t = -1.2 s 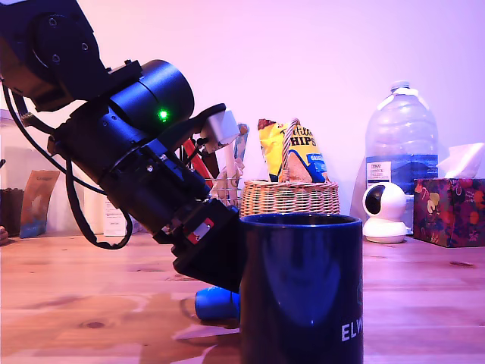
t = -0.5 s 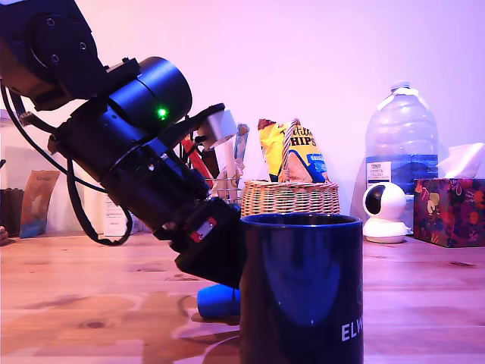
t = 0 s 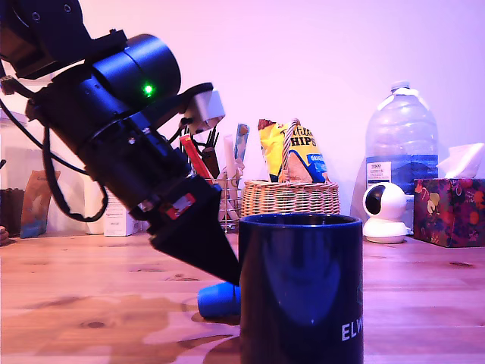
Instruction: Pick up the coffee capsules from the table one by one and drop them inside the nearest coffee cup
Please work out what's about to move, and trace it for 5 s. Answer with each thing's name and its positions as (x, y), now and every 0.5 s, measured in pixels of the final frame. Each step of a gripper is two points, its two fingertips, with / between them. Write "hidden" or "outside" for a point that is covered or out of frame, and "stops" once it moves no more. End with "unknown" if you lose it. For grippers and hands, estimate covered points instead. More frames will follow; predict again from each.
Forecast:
blue coffee capsule: (225, 300) (225, 299) (224, 299) (224, 299) (225, 300) (214, 260) (203, 221) (190, 140) (223, 130) (270, 164) (296, 179)
gripper: (225, 269)/(242, 281) (215, 279)/(232, 295) (223, 281)/(237, 301) (222, 305)/(236, 327) (222, 311)/(230, 323) (218, 311)/(225, 319) (190, 236)/(196, 239) (174, 161)/(179, 154) (218, 148)/(225, 138) (262, 190)/(273, 183) (292, 200)/(306, 195)

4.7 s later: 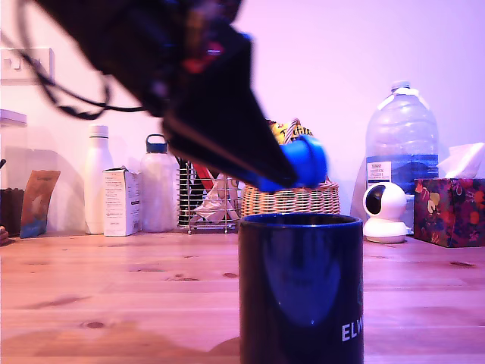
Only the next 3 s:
blue coffee capsule: (292, 165) (299, 188) (289, 201) hidden hidden hidden hidden
gripper: (278, 188)/(291, 181) (287, 209)/(301, 206) (271, 219)/(285, 217) (269, 217)/(294, 213) (270, 178)/(299, 168) (256, 107)/(257, 107) (157, 168)/(158, 168)

